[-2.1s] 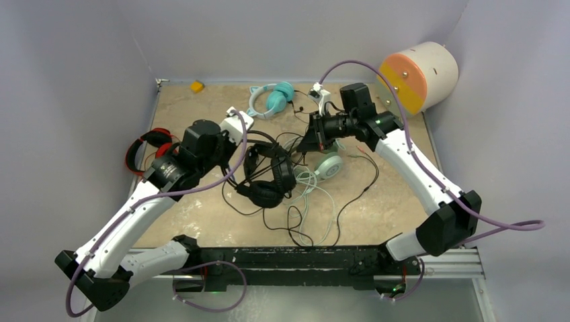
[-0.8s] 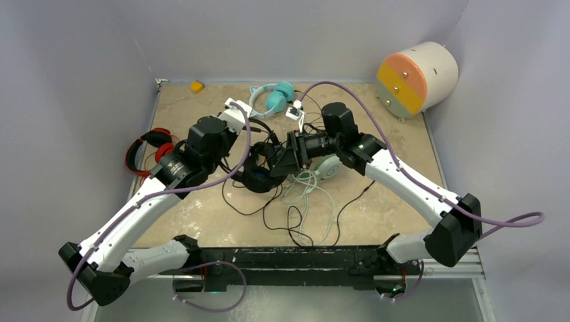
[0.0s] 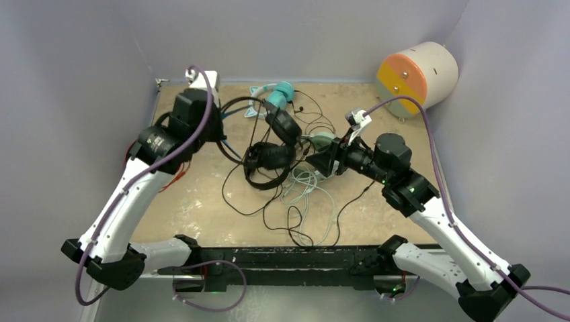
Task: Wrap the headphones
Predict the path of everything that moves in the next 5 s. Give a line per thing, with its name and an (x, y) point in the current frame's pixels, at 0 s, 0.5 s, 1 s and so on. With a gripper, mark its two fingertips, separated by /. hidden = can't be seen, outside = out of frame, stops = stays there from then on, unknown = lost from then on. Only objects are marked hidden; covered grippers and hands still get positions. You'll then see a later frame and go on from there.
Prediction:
large black headset with blue band: (261, 134) (257, 97) (254, 65) (253, 61) (252, 60) (251, 59) (250, 58) (260, 99) (261, 134) (264, 150) (267, 164)
small black headphones: (266, 165) (266, 165) (259, 163) (239, 155) stops
robot's left gripper: (218, 124)/(222, 124) (216, 104)/(219, 102) (217, 85)/(219, 83) (217, 84)/(219, 82) (215, 83)/(218, 81) (214, 82)/(216, 79) (213, 82)/(215, 80) (223, 109)/(225, 107) (225, 135)/(227, 135) (239, 148)/(241, 149) (242, 149)/(245, 151)
robot's right gripper: (306, 157)/(317, 149) (298, 174)/(311, 172) (270, 171)/(280, 171) (257, 167)/(270, 164) (279, 154)/(298, 147) (283, 147)/(298, 140) (288, 141)/(295, 138) (309, 118)/(309, 118) (333, 94)/(333, 94) (328, 74)/(328, 74) (325, 77)/(325, 77)

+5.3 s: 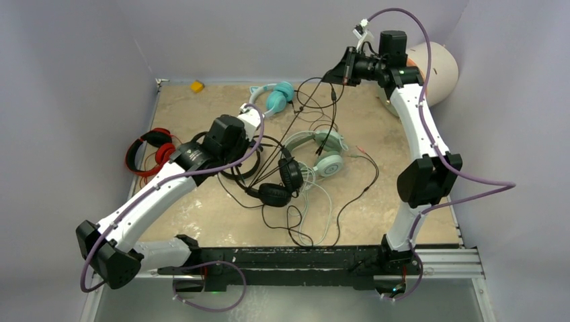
large black headset with blue band: (269, 173) (264, 153) (259, 131) (250, 109) (255, 98) (261, 94) (263, 86) (264, 81) (266, 81) (268, 87) (270, 146)
robot's left gripper: (239, 148)/(241, 150) (226, 136)/(229, 138) (219, 124)/(221, 123) (208, 121)/(210, 119) (216, 115)/(219, 114) (228, 116)/(231, 114) (228, 104)/(230, 102) (224, 100)/(226, 97) (219, 93)/(221, 91) (230, 99)/(232, 97) (237, 141)/(239, 141)
robot's right gripper: (324, 79)/(324, 79) (315, 90)/(315, 90) (300, 105)/(300, 105) (280, 149)/(280, 149) (269, 174)/(269, 174) (268, 174)/(272, 172) (269, 186)/(278, 180) (274, 192)/(278, 189) (278, 195)/(279, 195) (286, 170)/(286, 170) (304, 115)/(305, 115)

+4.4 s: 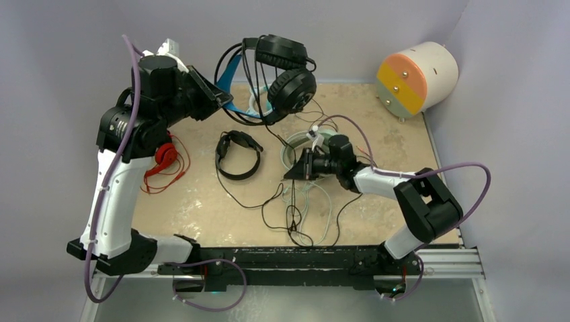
large black headset with blue band: (268, 80) (270, 137) (269, 169) (268, 175) (267, 177) (268, 161) (265, 171) (266, 156) (259, 131) (252, 117) (250, 114)
robot's left gripper: (229, 97)/(232, 95) (236, 134)/(239, 134) (237, 163)/(240, 164) (233, 150)/(235, 151) (237, 154)/(239, 155) (231, 144)/(234, 145) (229, 155)/(232, 155) (227, 152)/(230, 152) (222, 144)/(224, 142) (219, 141)/(221, 139) (215, 137)/(217, 135)
robot's right gripper: (284, 176)/(285, 176) (300, 121)/(301, 121) (310, 85)/(311, 85) (293, 101)/(294, 101) (293, 100)/(294, 101) (300, 111)/(301, 111) (310, 108)/(311, 109) (299, 126)/(300, 126) (276, 164)/(277, 164) (267, 181)/(269, 180) (271, 183)/(279, 179)

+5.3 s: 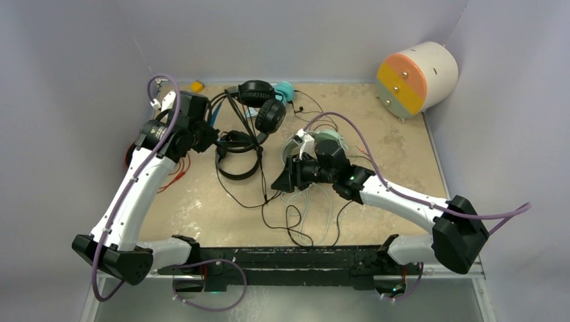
large black headset with blue band: (248, 114) (218, 100) (188, 56) (190, 57) (194, 64) (197, 67) stops
small black headphones: (239, 155) (239, 155) (239, 155) (239, 155) (240, 153) (244, 152) (250, 152) (275, 139) (299, 122) (303, 117) (303, 117)
pale green headphones: (314, 154) (314, 154) (314, 154) (314, 154) (314, 154) (314, 154) (314, 154) (332, 151) (351, 149) stops
robot's left gripper: (214, 138)/(216, 136) (190, 130)/(192, 127) (165, 92)/(166, 90) (166, 93)/(167, 90) (172, 105)/(173, 102) (175, 103)/(176, 100) (175, 104)/(176, 102) (177, 108)/(178, 105) (176, 107)/(178, 104) (175, 107)/(176, 104) (172, 107)/(173, 104)
robot's right gripper: (272, 186)/(279, 183) (265, 194)/(272, 190) (211, 191)/(218, 184) (180, 180)/(194, 168) (179, 163)/(196, 149) (183, 168)/(199, 156) (198, 162)/(212, 152) (241, 160)/(247, 155) (305, 144)/(311, 144) (288, 134)/(299, 132) (251, 192)/(251, 191)

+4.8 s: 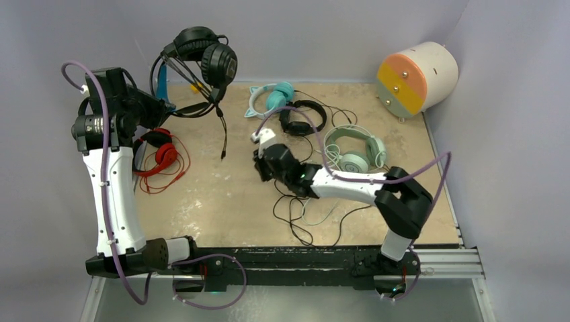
large black headset with blue band: (196, 71) (196, 71) (198, 75) (204, 88) (217, 107) (225, 111) (230, 115) (233, 118) (236, 122) stops
robot's left gripper: (173, 107)/(174, 104) (172, 107)/(173, 104) (175, 111)/(176, 108) (179, 119)/(180, 116) (194, 141)/(195, 139) (199, 139)/(201, 137) (204, 141)/(205, 139) (207, 142)/(208, 140) (209, 147)/(211, 145) stops
robot's right gripper: (256, 164)/(257, 164) (263, 204)/(263, 203) (330, 178)/(330, 179) (342, 160)/(352, 163) (280, 174)/(293, 168) (253, 191)/(262, 186) (245, 190)/(251, 186) (238, 185)/(246, 181) (242, 186)/(248, 180) (249, 192)/(255, 185) (257, 197)/(265, 200)

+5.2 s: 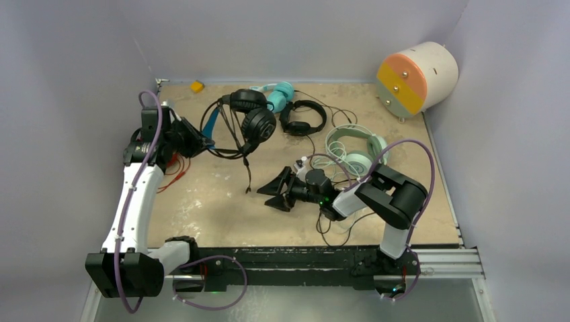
large black headset with blue band: (240, 123) (242, 120) (242, 119) (243, 119) (246, 129) (256, 152) (266, 172) (271, 183) (270, 191) (268, 195) (266, 198)
robot's left gripper: (213, 143)/(214, 141) (214, 135)/(216, 133) (215, 133)/(217, 132) (216, 134)/(217, 132) (216, 139)/(217, 138) (231, 164)/(232, 163) (237, 172)/(239, 172) (243, 178)/(245, 178) (241, 177)/(243, 178) (240, 180)/(242, 181) (236, 186)/(239, 187)
robot's right gripper: (257, 191)/(264, 202) (256, 170)/(258, 192) (244, 163)/(246, 186) (242, 171)/(244, 187) (247, 177)/(247, 177) (254, 150)/(254, 150) (257, 161)/(257, 161) (269, 172)/(269, 172) (271, 173)/(271, 173) (271, 176)/(271, 176) (277, 171)/(280, 171)

